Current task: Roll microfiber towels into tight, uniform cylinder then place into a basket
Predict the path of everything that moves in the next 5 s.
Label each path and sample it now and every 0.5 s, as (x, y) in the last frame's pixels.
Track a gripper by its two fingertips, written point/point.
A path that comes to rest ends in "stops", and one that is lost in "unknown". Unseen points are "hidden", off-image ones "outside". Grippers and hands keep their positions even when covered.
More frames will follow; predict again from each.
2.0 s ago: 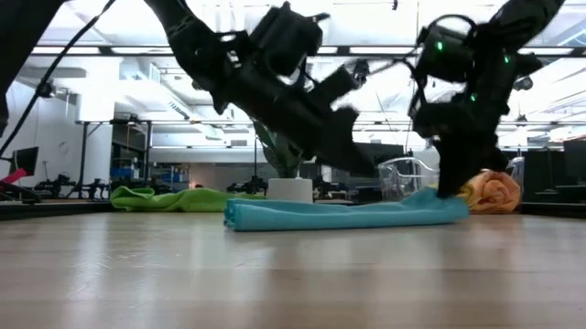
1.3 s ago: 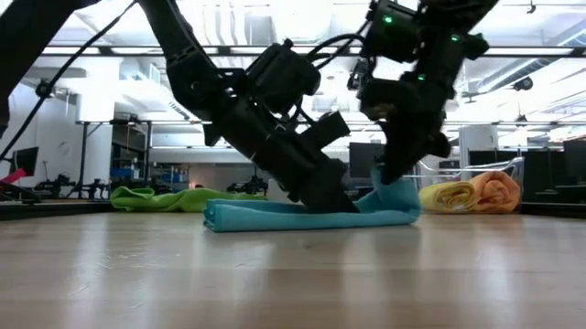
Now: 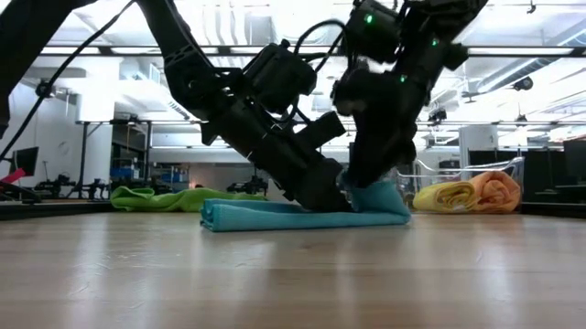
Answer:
blue microfiber towel: (311, 211) (316, 213) (316, 215) (316, 215) (317, 214) (320, 212) (318, 210) (313, 209) (306, 210) (300, 212) (296, 213)
robot's left gripper: (354, 218)/(354, 218) (354, 218)/(354, 218) (354, 218)/(354, 218) (355, 216)/(355, 216) (355, 216)/(355, 216) (355, 216)/(355, 216) (355, 215)/(355, 215) (347, 191)/(347, 191) (309, 175)/(309, 175) (299, 166)/(299, 166) (301, 164)/(301, 164)
robot's right gripper: (352, 179)/(358, 188) (379, 170)/(382, 173) (407, 184)/(419, 192) (420, 215)/(436, 220) (406, 216)/(420, 221) (408, 208)/(408, 208) (385, 179)/(385, 179) (366, 177)/(366, 177) (347, 168)/(347, 168) (334, 188)/(334, 188) (327, 206)/(330, 208)

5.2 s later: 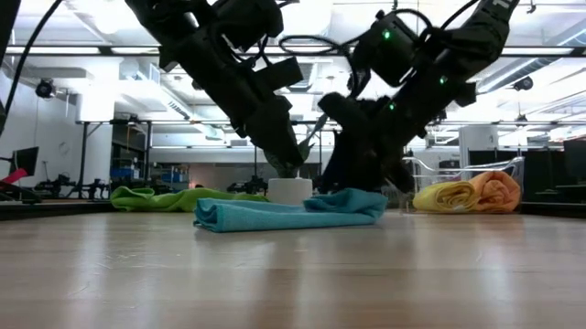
blue microfiber towel: (295, 213) (299, 212) (299, 212) (299, 212) (298, 212) (297, 212) (293, 214) (288, 214) (288, 215) (285, 216) (280, 217)
robot's left gripper: (301, 163)/(301, 163) (320, 163)/(320, 163) (321, 176)/(321, 176) (334, 193)/(334, 193) (329, 198)/(329, 198) (322, 201)/(322, 201) (317, 206)/(317, 206) (301, 180)/(301, 180) (342, 190)/(342, 190) (331, 223)/(331, 223) (318, 223)/(318, 223)
robot's right gripper: (321, 190)/(331, 197) (347, 171)/(359, 174) (400, 183)/(401, 183) (397, 163)/(397, 163) (395, 168)/(395, 168) (370, 189)/(370, 189) (349, 205)/(349, 205) (345, 221)/(345, 221) stops

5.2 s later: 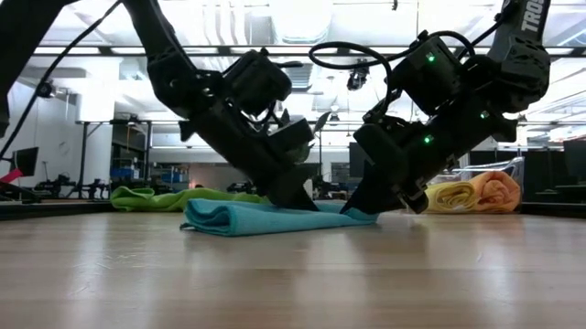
blue microfiber towel: (278, 218) (279, 217) (279, 217) (274, 220) (274, 220) (283, 217) (291, 214) (287, 213) (277, 213) (251, 214) (237, 216)
robot's left gripper: (310, 221)/(310, 221) (294, 191)/(294, 191) (347, 186)/(347, 186) (337, 220)/(337, 220) (303, 210)/(303, 210) (325, 177)/(325, 177) (311, 207)/(311, 207) (284, 221)/(284, 221) (274, 231)/(274, 231) (234, 244)/(234, 244) (246, 205)/(246, 205)
robot's right gripper: (349, 223)/(349, 223) (351, 226)/(351, 226) (349, 225)/(349, 225) (349, 225)/(349, 225) (349, 225)/(349, 225) (349, 219)/(349, 220) (351, 208)/(351, 208) (344, 194)/(344, 194) (357, 175)/(359, 176) (352, 172)/(362, 179) (343, 198)/(358, 217)

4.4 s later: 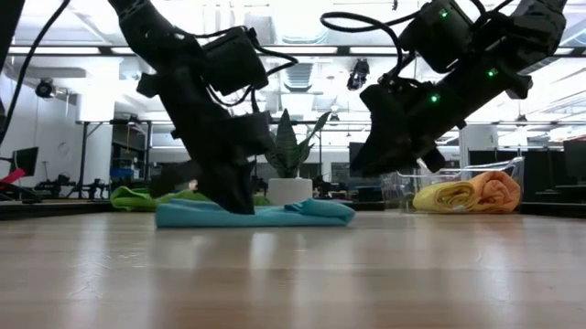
blue microfiber towel: (255, 214) (237, 216) (237, 216) (239, 216) (245, 216) (246, 216) (249, 215) (305, 214) (361, 213) (358, 212) (354, 210)
robot's left gripper: (233, 253)/(233, 253) (242, 206)/(242, 206) (276, 187)/(276, 187) (300, 209)/(300, 209) (300, 235)/(300, 235) (301, 234)/(301, 234) (301, 234)/(301, 234) (326, 187)/(326, 187) (355, 214)/(355, 214) (383, 228)/(383, 228) (381, 148)/(381, 148)
robot's right gripper: (353, 169)/(362, 174) (350, 199)/(364, 215) (331, 192)/(347, 214) (329, 201)/(345, 221) (324, 195)/(341, 217) (321, 212)/(341, 232) (325, 215)/(332, 221) (366, 219)/(366, 219) (422, 210)/(422, 210) (418, 205)/(418, 205) (411, 196)/(411, 196)

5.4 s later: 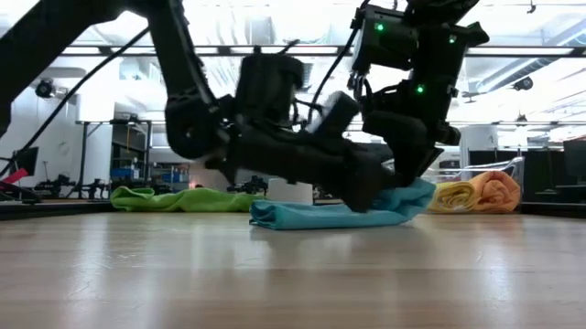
blue microfiber towel: (347, 210) (349, 210) (347, 210) (380, 208) (395, 208) (375, 211) (354, 209) (341, 211) (318, 211) (302, 212) (296, 212)
robot's left gripper: (401, 179)/(401, 179) (411, 189)/(411, 189) (407, 196)/(407, 196) (334, 190)/(334, 190) (334, 181)/(334, 181) (326, 190)/(326, 190) (326, 159)/(326, 159) (307, 146)/(307, 146) (296, 125)/(296, 125) (232, 167)/(232, 167) (184, 232)/(184, 232)
robot's right gripper: (401, 192)/(401, 192) (403, 193)/(403, 193) (402, 192)/(402, 192) (428, 181)/(429, 181) (444, 198)/(444, 198) (429, 213)/(430, 213) (389, 186)/(394, 182) (374, 200)/(380, 197) (342, 194)/(350, 195) (335, 189)/(343, 190) (334, 189)/(341, 190)

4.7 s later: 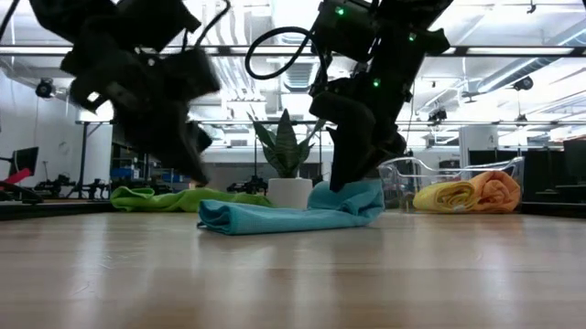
blue microfiber towel: (296, 212) (297, 212) (302, 207) (298, 208) (290, 211) (275, 212) (271, 213) (271, 213) (272, 211) (282, 211) (287, 212)
robot's left gripper: (207, 177)/(207, 177) (201, 240)/(201, 240) (224, 240)/(224, 240) (219, 246)/(219, 246) (208, 215)/(208, 215) (219, 136)/(219, 136) (286, 165)/(286, 165) (301, 195)/(301, 195) (286, 213)/(286, 213) (288, 184)/(288, 184) (290, 174)/(290, 174)
robot's right gripper: (335, 189)/(342, 190) (333, 189)/(341, 189) (320, 182)/(328, 185) (304, 197)/(312, 200) (293, 210)/(302, 213) (271, 213)/(280, 216) (275, 217)/(283, 221) (274, 217)/(282, 220) (273, 214)/(282, 218) (279, 198)/(287, 202) (277, 194)/(285, 197)

